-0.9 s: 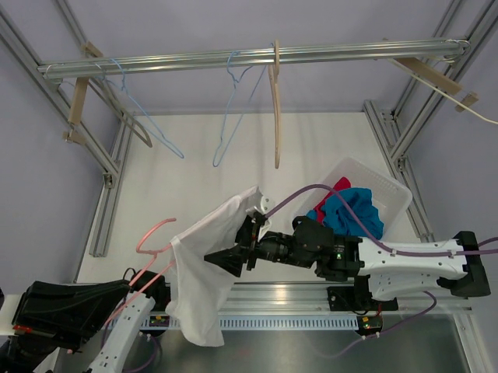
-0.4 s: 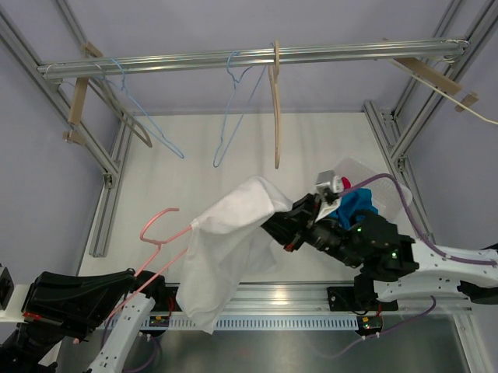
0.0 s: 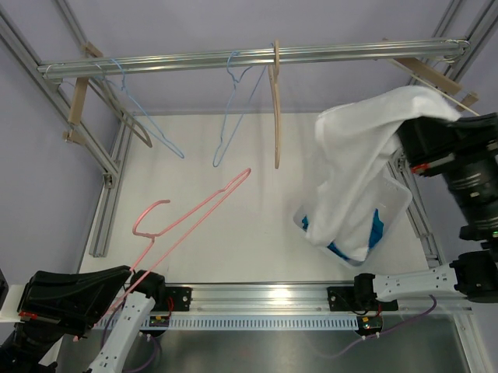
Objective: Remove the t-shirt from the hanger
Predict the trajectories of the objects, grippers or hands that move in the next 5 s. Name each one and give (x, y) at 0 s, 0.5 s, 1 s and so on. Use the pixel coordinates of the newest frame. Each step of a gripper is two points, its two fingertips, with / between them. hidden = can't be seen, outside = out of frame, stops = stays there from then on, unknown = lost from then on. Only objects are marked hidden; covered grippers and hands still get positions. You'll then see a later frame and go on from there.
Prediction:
white t-shirt: (361, 160) (396, 161) (374, 168) (352, 197) (348, 208) (348, 212) stops
pink hanger: (169, 232) (168, 224) (172, 217) (171, 212) (172, 206) (161, 201) (153, 178) (162, 142) (173, 120) (176, 118) (178, 122)
robot's left gripper: (126, 267)/(126, 268) (129, 257)/(130, 258) (134, 248)/(134, 249) (140, 239)/(140, 239) (146, 228)/(146, 229) (143, 218)/(144, 218) (134, 189)/(134, 189) (150, 143)/(150, 143) (166, 116)/(166, 115) (170, 120)/(170, 120) (174, 127)/(174, 126)
robot's right gripper: (384, 106)/(384, 106) (408, 99)/(408, 99) (419, 105)/(419, 105) (385, 131)/(385, 131) (365, 184)/(365, 184) (362, 196)/(371, 205) (380, 171)/(401, 191) (362, 180)/(383, 193) (354, 185)/(375, 195) stops

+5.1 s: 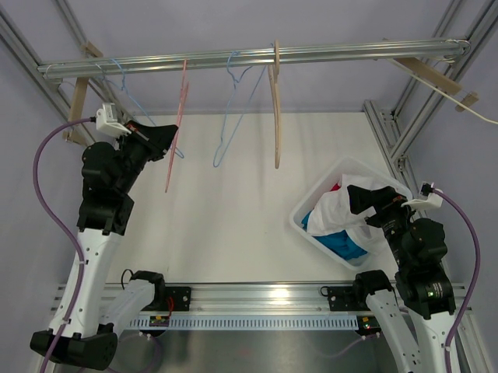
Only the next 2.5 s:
pink hanger: (178, 123) (176, 113) (182, 112) (193, 101) stops
robot's left gripper: (174, 126)/(174, 126) (168, 114)/(168, 114) (179, 119)/(180, 119) (170, 134)/(182, 129) (167, 167)/(185, 173) (170, 209)/(190, 223)
robot's right gripper: (351, 186)/(372, 194) (348, 186)/(368, 194) (348, 186)/(368, 194) (347, 185)/(367, 192) (379, 194)/(401, 191) (368, 191)/(390, 190)

